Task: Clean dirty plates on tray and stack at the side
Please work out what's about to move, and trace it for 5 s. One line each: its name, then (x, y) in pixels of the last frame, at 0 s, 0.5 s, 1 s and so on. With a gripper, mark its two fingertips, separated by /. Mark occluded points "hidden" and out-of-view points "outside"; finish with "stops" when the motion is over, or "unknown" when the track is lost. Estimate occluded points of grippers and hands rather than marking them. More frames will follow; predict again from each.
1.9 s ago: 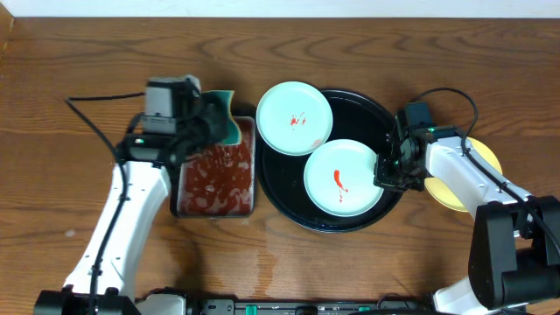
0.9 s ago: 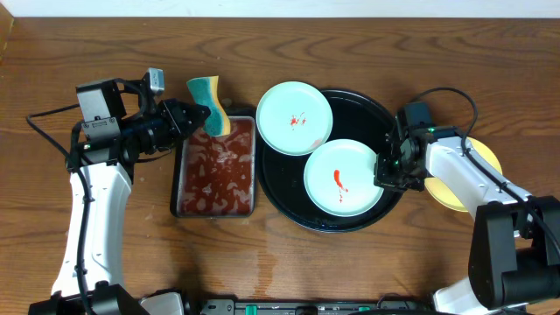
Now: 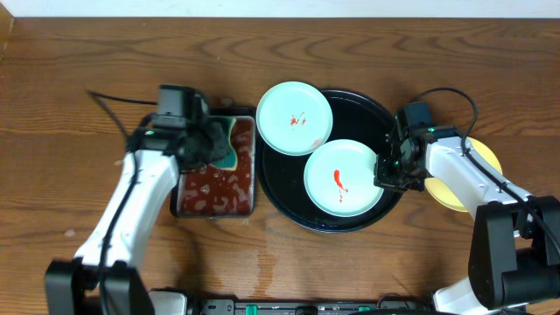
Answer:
green and yellow sponge: (222, 144) (270, 144) (301, 164) (328, 188) (330, 178) (341, 185) (328, 186) (337, 186) (341, 188) (326, 186) hidden
robot's left gripper: (221, 146)/(222, 145) (262, 141)/(264, 141) (338, 170)/(340, 170) (340, 193)/(342, 193) (328, 177)/(330, 177) (345, 177)/(347, 177) (323, 180)/(325, 180) (335, 169)/(336, 170) (341, 185)/(343, 185) (324, 176)/(325, 177) (270, 144)/(272, 144)
robot's right gripper: (383, 185)/(383, 185) (383, 187)/(383, 187) (383, 193)/(383, 193) stops

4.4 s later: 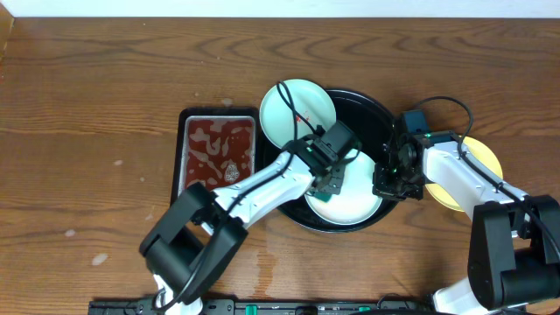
green and yellow sponge: (326, 186) hidden (220, 156) (221, 167) (221, 173) (221, 172) (221, 173) (222, 175) (222, 176) (220, 178) (218, 182)
robot's left gripper: (326, 180)/(328, 181) (290, 153)/(292, 153) (215, 139)/(217, 139) (219, 160)/(221, 160) (208, 162)/(234, 158) (200, 154)/(226, 148) (203, 155)/(229, 150) (222, 158)/(224, 158) (200, 160)/(229, 157) (204, 181)/(232, 177) (213, 182)/(225, 180)

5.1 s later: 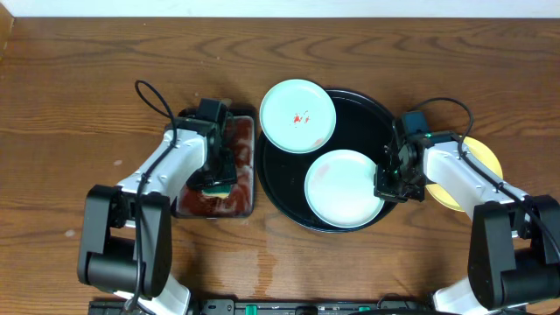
mint plate with red streak: (344, 188) (350, 182) (375, 166) (397, 146) (396, 129) (394, 112) (392, 104) (434, 134) (465, 163) (467, 170) (462, 173)
robot's left gripper: (206, 184)/(230, 181) (194, 175)/(229, 170) stops
robot's right gripper: (383, 197)/(383, 197) (384, 190)/(384, 190) (421, 160)/(421, 160) (438, 140)/(438, 140) (421, 110)/(421, 110) (424, 105)/(424, 105) (425, 104)/(425, 104) (473, 137)/(473, 137) (514, 184)/(514, 184) (500, 180)/(510, 190) (455, 165)/(468, 173)

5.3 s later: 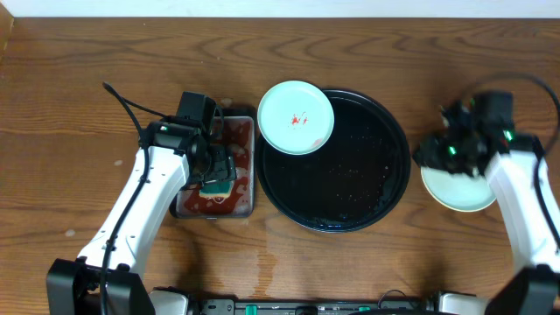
green and yellow sponge: (216, 183) (216, 183) (216, 183) (216, 183) (216, 183) (217, 183) (217, 182) (219, 182) (220, 181) (220, 181) (219, 171)
mint plate with red spots: (296, 117) (296, 117) (299, 122) (316, 144) (333, 167) (334, 171) (335, 175) stops
robot's left gripper: (193, 178)/(228, 172) (193, 178)/(228, 172) (193, 178)/(228, 172) (193, 178)/(228, 172) (194, 173)/(229, 167) (199, 168)/(233, 163) (210, 178)/(230, 175) (211, 173)/(229, 170) (204, 166)/(234, 162) (220, 171)/(222, 170) (219, 162)/(221, 161)
robot's right gripper: (413, 152)/(430, 156) (345, 98)/(366, 93) (328, 112)/(336, 110) (336, 127)/(336, 127) (372, 161)/(372, 161) (375, 175)/(375, 175) stops

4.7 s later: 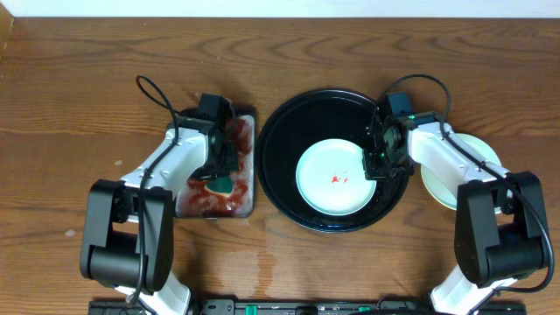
green and yellow sponge: (220, 181) (216, 163) (204, 139) (201, 133) (201, 131) (201, 131) (201, 131) (201, 131) (210, 142) (218, 165) (289, 159)
robot's left gripper: (220, 171)/(222, 171) (214, 152)/(216, 151) (202, 135)/(204, 135) (198, 130)/(200, 129) (199, 129)/(201, 128) (200, 129)/(201, 128) (200, 129)/(201, 128) (200, 129)/(201, 128) (210, 141)/(212, 140) (220, 155)/(222, 155) (289, 149)/(291, 149)

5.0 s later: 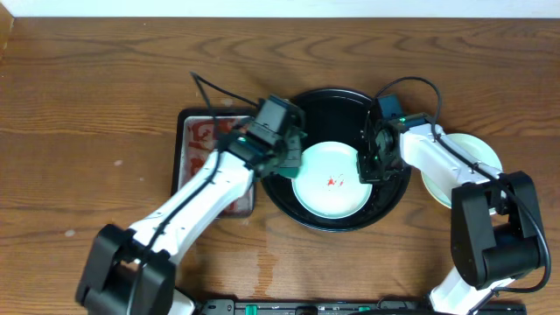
green and yellow sponge: (289, 159) (336, 174) (332, 173) (327, 173) (331, 174) (327, 177) (314, 173) (314, 174) (320, 181) (326, 187) (306, 182)
robot's left gripper: (289, 149)/(291, 149) (338, 167)/(340, 167) (320, 178)/(322, 178) (308, 171)/(310, 170) (335, 165)/(337, 165) (321, 172)/(323, 172) (299, 168)/(301, 168) (332, 154)/(334, 153) (336, 168)/(338, 167) (320, 182)/(322, 182) (301, 171)/(305, 171)

